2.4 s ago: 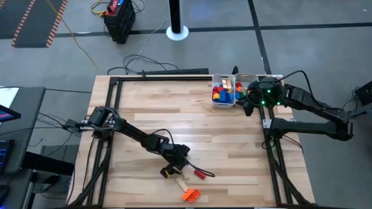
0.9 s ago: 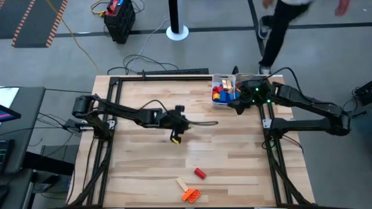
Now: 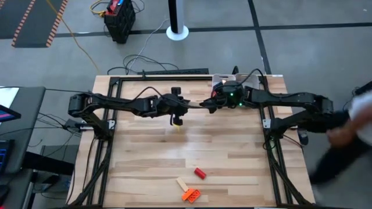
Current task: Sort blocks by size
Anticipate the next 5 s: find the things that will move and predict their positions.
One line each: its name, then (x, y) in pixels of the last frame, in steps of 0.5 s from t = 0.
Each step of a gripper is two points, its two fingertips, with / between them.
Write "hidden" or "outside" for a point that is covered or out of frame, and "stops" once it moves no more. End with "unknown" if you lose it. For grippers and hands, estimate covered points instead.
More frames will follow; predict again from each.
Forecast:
plain wooden plank: (194, 105) (196, 102) (198, 101) (205, 97) (216, 89) (224, 83) (221, 81) stops
robot's left gripper: (190, 102)/(190, 105) (195, 99)/(195, 102) (197, 100)/(198, 103) (188, 90)/(192, 96) (176, 90)/(182, 95) (174, 88)/(180, 93) (172, 83)/(178, 88) stops
robot's right gripper: (200, 104)/(204, 101) (196, 102)/(200, 99) (195, 101)/(197, 99) (199, 99)/(200, 98) (211, 92)/(212, 91) (220, 92)/(222, 91) (219, 86)/(223, 85) (214, 93)/(218, 92) (210, 101)/(213, 99) (208, 114)/(211, 110) (220, 138)/(219, 132)

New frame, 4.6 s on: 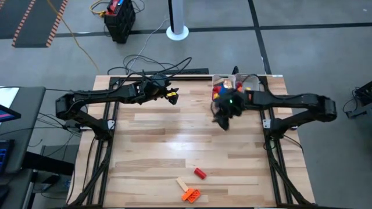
robot's left gripper: (171, 84)/(178, 88) (171, 85)/(178, 87) (168, 92)/(175, 94) (175, 137)/(176, 145) (184, 134)/(185, 142) (182, 118)/(182, 125) (180, 109)/(180, 115) (172, 107)/(173, 112) (166, 109)/(166, 115) stops
robot's right gripper: (212, 122)/(213, 117) (222, 137)/(221, 131) (221, 135)/(221, 129) (223, 133)/(223, 127) (224, 143)/(226, 137) (210, 168)/(213, 162) (198, 175)/(202, 168) (198, 179)/(203, 171) (198, 178)/(202, 171) (198, 176)/(200, 171) (202, 152)/(205, 147)

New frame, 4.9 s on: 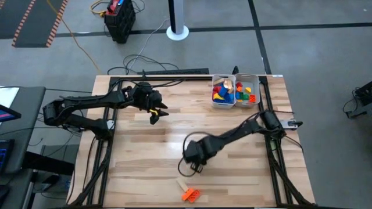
robot's left gripper: (168, 109)/(168, 114) (167, 109)/(169, 114) (167, 102)/(170, 105) (170, 110)/(173, 112) (170, 110)/(173, 112) (172, 123)/(172, 128) (170, 147)/(166, 153) (174, 172)/(169, 177) (181, 181)/(175, 187) (186, 185)/(180, 190) (185, 183)/(180, 188)
robot's right gripper: (201, 159)/(203, 154) (211, 125)/(214, 121) (220, 90)/(224, 87) (223, 85)/(227, 81) (219, 87)/(224, 82) (206, 107)/(211, 102) (220, 128)/(228, 126) (233, 137)/(242, 136) (231, 136)/(240, 135) (230, 136)/(238, 135) (229, 135)/(237, 133)

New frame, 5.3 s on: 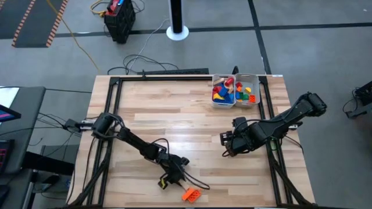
plain wooden plank: (184, 185) (188, 148) (193, 123) (198, 118) (201, 114) (201, 114) (201, 114) hidden hidden hidden (220, 84)
robot's left gripper: (183, 182)/(181, 184) (187, 146)/(186, 149) (193, 121)/(194, 123) (197, 118)/(198, 119) (199, 115)/(200, 116) (199, 114)/(201, 115) (199, 114)/(201, 115) (197, 115)/(199, 116) (195, 109)/(199, 111) (194, 117)/(197, 121) (194, 118)/(198, 122)
robot's right gripper: (229, 135)/(237, 133) (226, 135)/(234, 133) (215, 131)/(219, 125) (211, 124)/(211, 113) (208, 121)/(207, 110) (205, 117)/(204, 106) (200, 116)/(199, 110) (198, 116)/(197, 113) (213, 107)/(213, 104) (227, 89)/(229, 87) (223, 95)/(228, 89)

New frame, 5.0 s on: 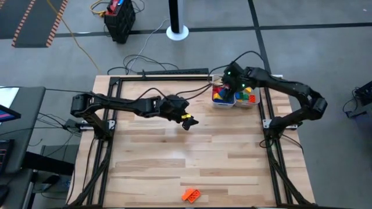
orange toy brick: (188, 194) (188, 194) (188, 194) (188, 194) hidden hidden hidden (191, 181) stops
robot's left gripper: (194, 118)/(198, 122) (183, 124)/(183, 131) (174, 137)/(171, 144) (170, 131)/(168, 139) (166, 127)/(165, 134) (161, 113)/(160, 121) (159, 111)/(158, 119) stops
robot's right gripper: (223, 95)/(228, 89) (212, 128)/(215, 121) (197, 180)/(196, 170) (190, 198)/(189, 188) (193, 199)/(191, 191) (190, 198)/(187, 190) (195, 178)/(193, 172) (195, 173)/(196, 167) (201, 205)/(201, 197) (198, 208)/(199, 197) outside

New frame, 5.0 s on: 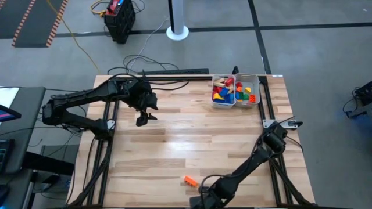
orange toy brick: (191, 181) (191, 181) (185, 178) (185, 178) (183, 177) (177, 172) (170, 166) stops
orange toy brick: hidden hidden (195, 190) (194, 189) (190, 188) (179, 187) (168, 185) stops
robot's left gripper: (157, 110)/(156, 119) (158, 109)/(157, 118) (157, 108)/(157, 116) (157, 107)/(156, 115) (157, 107)/(157, 115) (147, 121)/(146, 128) (147, 131)/(148, 137) (162, 162)/(165, 168) (167, 179)/(172, 185) stops
robot's right gripper: outside (205, 207)/(205, 200) (206, 185)/(207, 179) (199, 204)/(198, 199) (198, 180)/(198, 176) (201, 162)/(202, 159) (207, 130)/(208, 128) (207, 112)/(208, 110) (215, 109)/(217, 102) stops

